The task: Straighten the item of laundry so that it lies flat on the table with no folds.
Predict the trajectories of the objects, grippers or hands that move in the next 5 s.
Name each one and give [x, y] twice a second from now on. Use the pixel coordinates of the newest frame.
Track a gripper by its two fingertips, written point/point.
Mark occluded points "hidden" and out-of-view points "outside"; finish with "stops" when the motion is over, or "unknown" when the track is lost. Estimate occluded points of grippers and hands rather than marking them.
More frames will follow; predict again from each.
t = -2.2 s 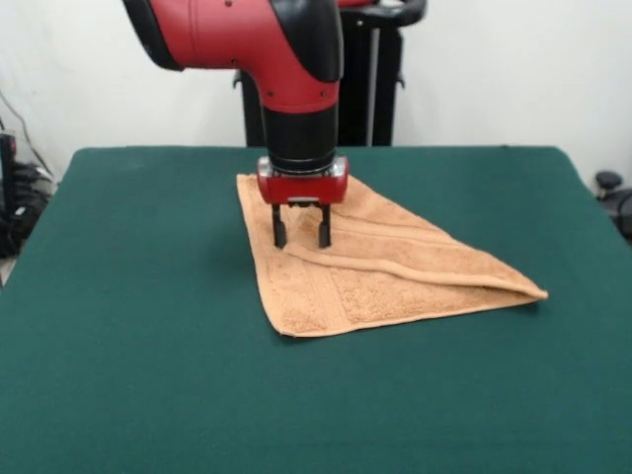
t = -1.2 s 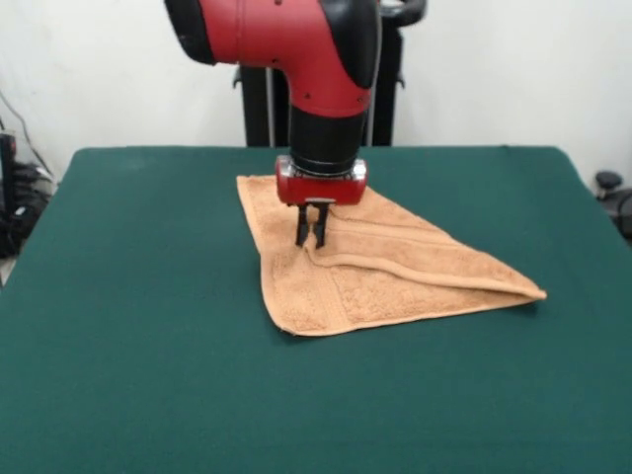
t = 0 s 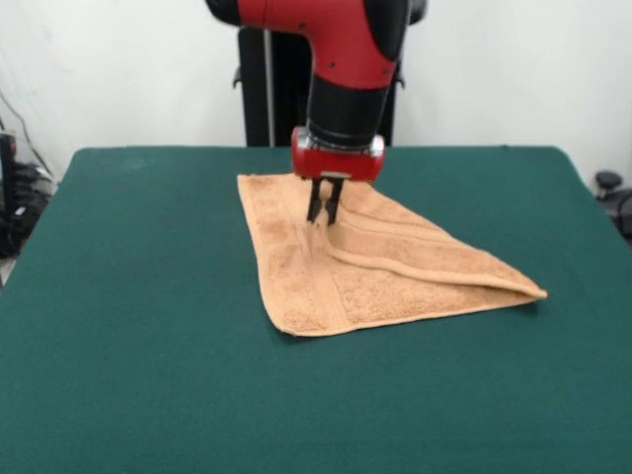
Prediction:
orange towel: [359, 260] [359, 256] [360, 254] [362, 251] [368, 243] [376, 230] [385, 209] [389, 204] stops
gripper: [325, 224]/[324, 224] [355, 200]/[354, 200] [367, 192]/[367, 192] [381, 183]/[381, 183] [409, 158]/[409, 158] [440, 131]/[440, 131] [441, 108]/[440, 108] [446, 114]/[446, 114] [440, 130]/[440, 130] stops

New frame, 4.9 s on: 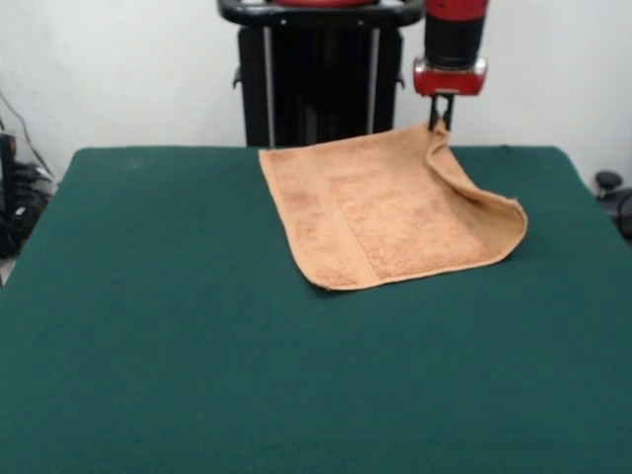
orange towel: [387, 204] [390, 206] [398, 206] [403, 205] stops
gripper: [442, 132]/[442, 132] [447, 137]/[422, 135] [447, 147]/[421, 145] [442, 152]/[417, 148] [447, 151]/[420, 147] [474, 152]/[446, 150] [505, 152]/[475, 153] [527, 157]/[497, 160] [535, 160]/[505, 163] [537, 178]/[506, 179] [547, 194]/[516, 192]

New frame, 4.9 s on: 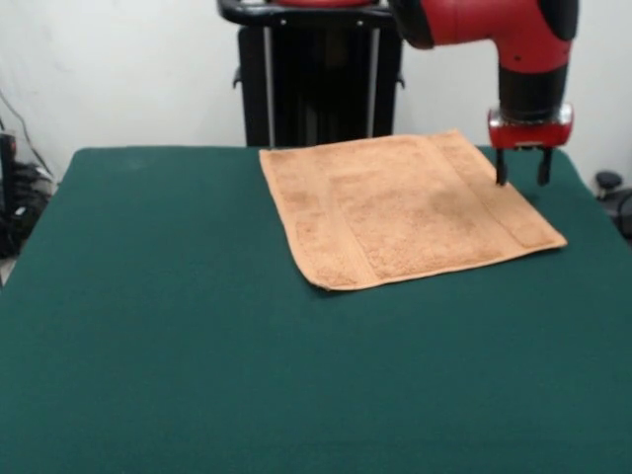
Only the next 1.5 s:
gripper: [543, 185]/[512, 185] [543, 196]/[512, 192] [530, 202]/[501, 196] [528, 203]/[500, 197]

